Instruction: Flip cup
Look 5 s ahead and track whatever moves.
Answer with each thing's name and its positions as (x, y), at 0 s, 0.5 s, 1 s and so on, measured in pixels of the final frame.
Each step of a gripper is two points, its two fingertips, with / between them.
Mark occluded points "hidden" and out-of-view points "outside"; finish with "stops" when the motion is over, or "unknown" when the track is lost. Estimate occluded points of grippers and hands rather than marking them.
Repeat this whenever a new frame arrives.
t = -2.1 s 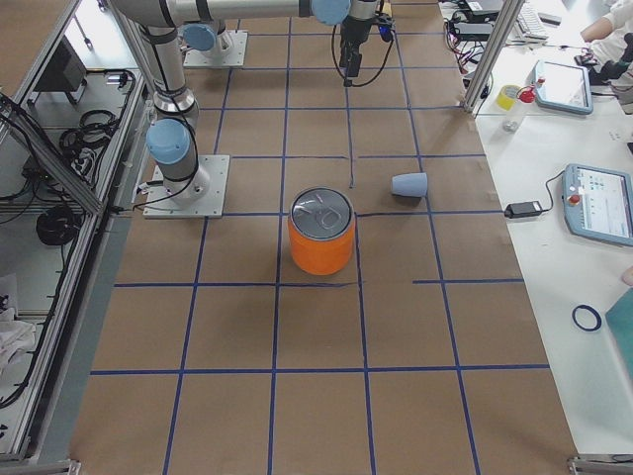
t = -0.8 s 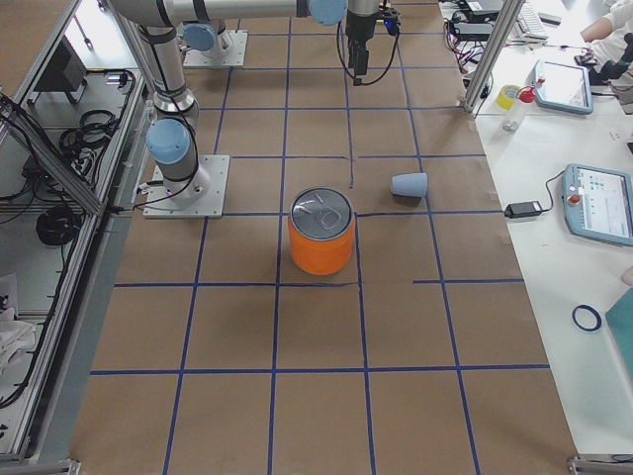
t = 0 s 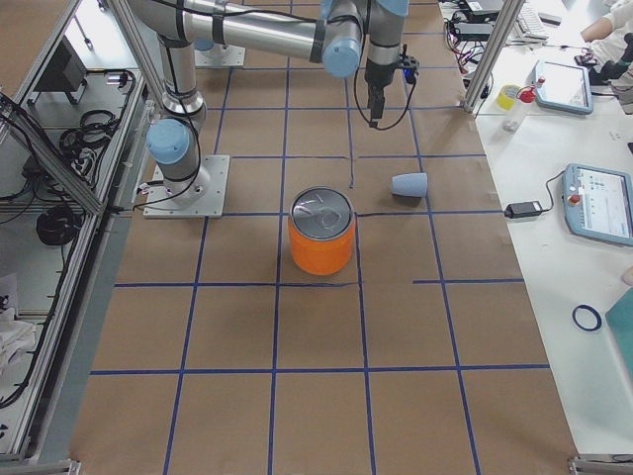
light blue cup: (409, 185) (409, 185) (409, 185) (410, 185) (411, 184) (413, 180) (414, 152) (408, 109) (397, 85) (388, 73) (383, 74)
robot's right gripper: (370, 111)/(372, 129) (375, 158)/(376, 178) (387, 175)/(389, 195) (392, 177)/(393, 197) (398, 178)/(400, 198) (403, 177)/(404, 193) (406, 149)/(410, 163) (399, 110)/(403, 122) (381, 88)/(392, 94) (380, 78)/(395, 78) (378, 80)/(394, 77)

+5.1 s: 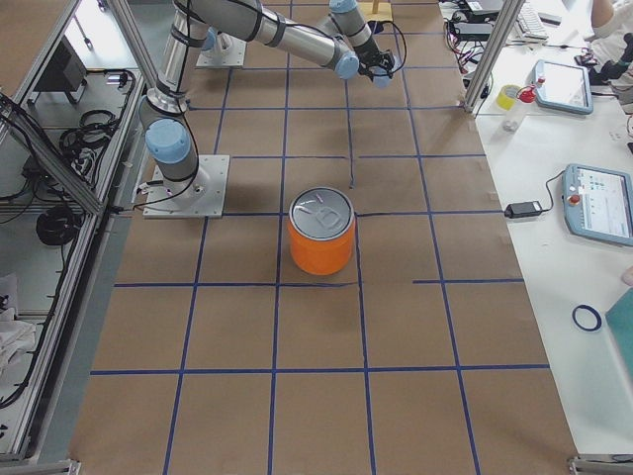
light blue cup: (382, 74) (369, 77) (358, 75) (353, 76) stops
robot's left gripper: outside outside outside outside outside outside outside (345, 20)/(348, 23) (352, 52)/(354, 52) (356, 69)/(359, 66) (362, 70)/(363, 68)
robot's right gripper: (376, 82)/(392, 79) (362, 87)/(379, 82) (351, 83)/(367, 77) (342, 87)/(358, 83) (340, 88)/(357, 84) (346, 84)/(368, 79) (361, 88)/(385, 89) (373, 109)/(398, 118) (374, 117)/(384, 138) (376, 113)/(372, 135) (365, 101)/(357, 122)

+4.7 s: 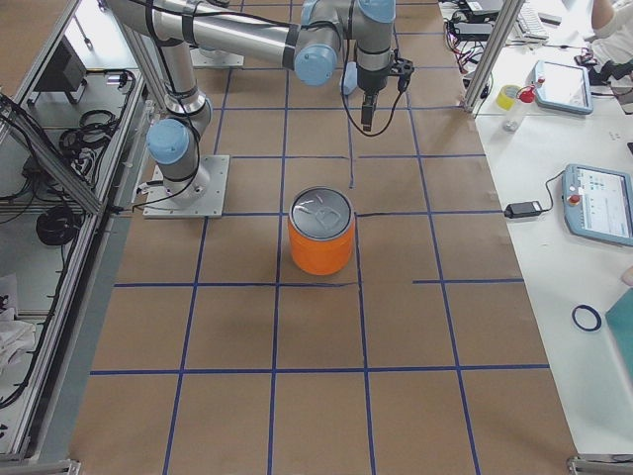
light blue cup: (350, 79) (349, 75) hidden hidden (392, 20) (389, 23) (385, 27) (382, 31) (380, 35) stops
robot's left gripper: (359, 72)/(361, 68) (364, 67)/(364, 67) (373, 52)/(373, 52) (392, 23)/(392, 23) (397, 25)/(396, 25) (390, 31)/(390, 32) (386, 34)/(386, 35) (386, 27)/(382, 36) (372, 2)/(369, 13) outside outside
robot's right gripper: (372, 109)/(366, 130) (361, 90)/(352, 110) (356, 80)/(349, 100) (356, 80)/(348, 100) (356, 80)/(348, 100) (356, 80)/(348, 100) (353, 81)/(346, 100) (351, 81)/(344, 100) (347, 75)/(341, 95) (343, 69)/(338, 88) (341, 70)/(337, 89)

